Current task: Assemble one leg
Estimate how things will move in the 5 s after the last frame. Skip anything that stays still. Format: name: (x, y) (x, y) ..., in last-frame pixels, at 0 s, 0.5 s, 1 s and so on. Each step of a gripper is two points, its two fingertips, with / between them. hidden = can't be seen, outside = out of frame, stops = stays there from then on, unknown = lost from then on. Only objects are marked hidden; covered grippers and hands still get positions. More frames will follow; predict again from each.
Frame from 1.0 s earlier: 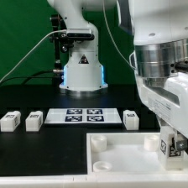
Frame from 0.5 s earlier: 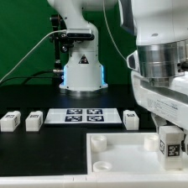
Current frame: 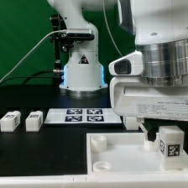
gripper: (155, 140)/outside (151, 144)/outside (162, 142)/(180, 142) (163, 141)/(179, 144) (169, 140)/(176, 147) (171, 137)/(178, 150) (165, 135)/outside (153, 141)/outside (155, 143)/outside (163, 142)/(180, 145) (165, 141)/(175, 148)

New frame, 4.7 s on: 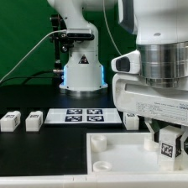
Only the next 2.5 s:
gripper: (163, 142)/(179, 146) (168, 140)/(173, 148) (170, 139)/(172, 149) (172, 134)/(177, 152) (179, 121)/outside (179, 122)/outside

